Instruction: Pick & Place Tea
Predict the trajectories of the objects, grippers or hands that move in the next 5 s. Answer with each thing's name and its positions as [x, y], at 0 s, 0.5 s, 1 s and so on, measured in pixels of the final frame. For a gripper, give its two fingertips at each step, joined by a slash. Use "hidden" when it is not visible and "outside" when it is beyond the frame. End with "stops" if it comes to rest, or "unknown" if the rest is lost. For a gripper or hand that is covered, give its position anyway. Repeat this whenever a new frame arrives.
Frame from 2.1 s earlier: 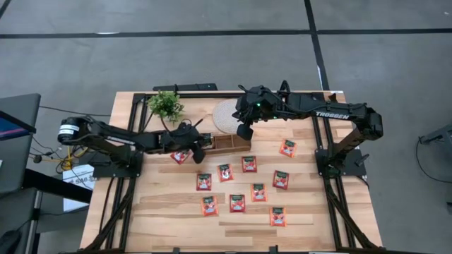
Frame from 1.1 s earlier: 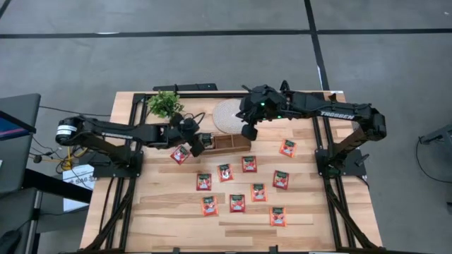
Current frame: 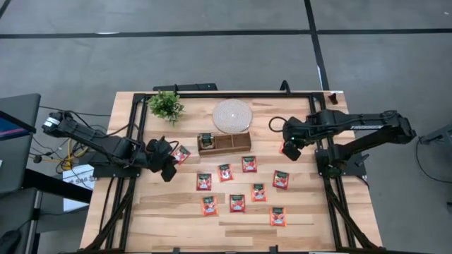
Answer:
orange tea bag: [287, 148] [287, 148] [287, 148] [287, 148] [288, 148] [290, 150] [289, 149] [289, 147] [288, 145] hidden [256, 139]
robot's left gripper: [176, 159]/[178, 162] [175, 157]/[177, 161] [174, 157]/[177, 160] [174, 157]/[177, 160] [174, 157]/[176, 160] [174, 157]/[176, 160] [174, 158]/[176, 161] [175, 158]/[177, 161] [178, 160]/[180, 163] [180, 161]/[182, 164] [188, 160]/[189, 163]
robot's right gripper: [294, 141]/[294, 141] [291, 139]/[293, 137] [291, 140]/[296, 136] [293, 141]/[297, 137] [288, 142]/[292, 138] [292, 147]/[297, 143] [293, 146]/[294, 145] [292, 140]/[292, 140] [292, 143]/[292, 143] [280, 143]/[280, 143] [264, 136]/[264, 136]

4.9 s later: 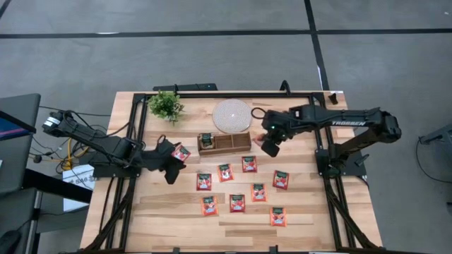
orange tea bag: [261, 140] [234, 135] [226, 133] [221, 131] [221, 131] [221, 131] [221, 131] [220, 132] [220, 133] [223, 137] [225, 135]
robot's left gripper: [185, 163]/[186, 166] [197, 143]/[198, 147] [208, 128]/[209, 132] [218, 128]/[220, 132] [217, 123]/[219, 127] [219, 124]/[221, 129] [220, 124]/[222, 128] [224, 126]/[224, 127] [223, 125]/[223, 125] [222, 129]/[222, 129] [229, 130]/[229, 130]
robot's right gripper: [268, 138]/[268, 137] [240, 132]/[240, 132] [224, 127]/[224, 127] [226, 125]/[226, 125] [226, 126]/[226, 126] [226, 126]/[226, 126] [226, 126]/[226, 126] [225, 126]/[225, 126] [228, 126]/[228, 126] [245, 120]/[245, 120] [253, 113]/[253, 113]

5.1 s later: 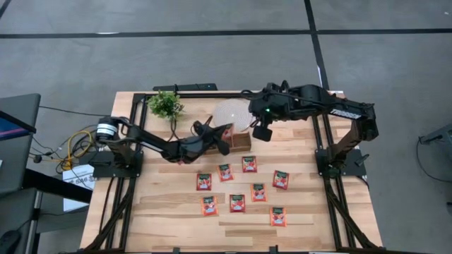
robot's left gripper: [226, 126]/[226, 126] [225, 130]/[225, 130] [223, 133]/[223, 133] [222, 129]/[222, 129] [222, 130]/[222, 130] [223, 128]/[223, 128] [223, 128]/[223, 128] [222, 127]/[222, 127] [222, 127]/[223, 128] [220, 120]/[223, 123] [210, 144]/[212, 148]
robot's right gripper: [254, 112]/[254, 112] [253, 113]/[253, 113] [250, 125]/[250, 125] [261, 128]/[261, 128] [261, 130]/[261, 130] stops

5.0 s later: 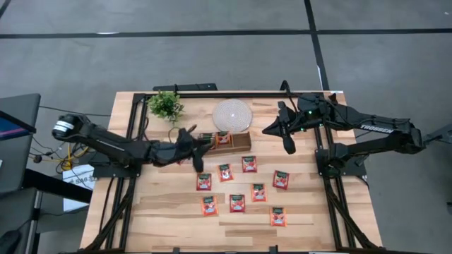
robot's left gripper: [211, 141]/[213, 145] [203, 173]/[205, 176] [202, 185]/[204, 188] [207, 192]/[208, 196] [207, 197]/[209, 202] [207, 196]/[209, 201] [206, 194]/[208, 198] [206, 195]/[207, 199] [205, 198]/[206, 202] [203, 199]/[205, 203] [206, 198]/[206, 198]

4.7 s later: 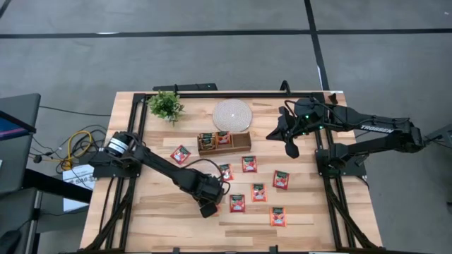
orange tea bag: [211, 206] [213, 205] hidden hidden [225, 139] stops
robot's left gripper: [204, 199]/[206, 202] [207, 197]/[207, 197] [208, 196]/[208, 196] [216, 168]/[216, 168] [224, 133]/[224, 133] [221, 137]/[221, 137] [221, 138]/[221, 138] [221, 136]/[221, 136] [222, 137]/[222, 137] [222, 134]/[222, 134] [221, 130]/[221, 134]

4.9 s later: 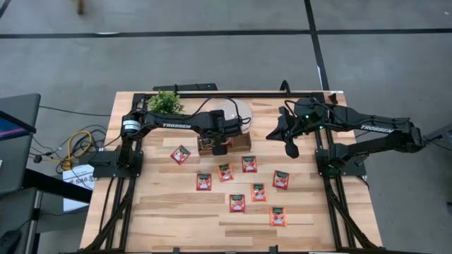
orange tea bag: [225, 172] [225, 172] [225, 172] [225, 172] [225, 172] hidden hidden hidden [229, 162] [225, 146] hidden
robot's left gripper: [222, 132]/[222, 135] [228, 158]/[228, 162] [228, 166]/[229, 171] [229, 161]/[230, 165] [227, 163]/[228, 166] [221, 165]/[223, 168] [224, 169]/[224, 170] [226, 167]/[226, 167] [228, 155]/[228, 155] [219, 134]/[219, 134] [223, 130]/[223, 130]

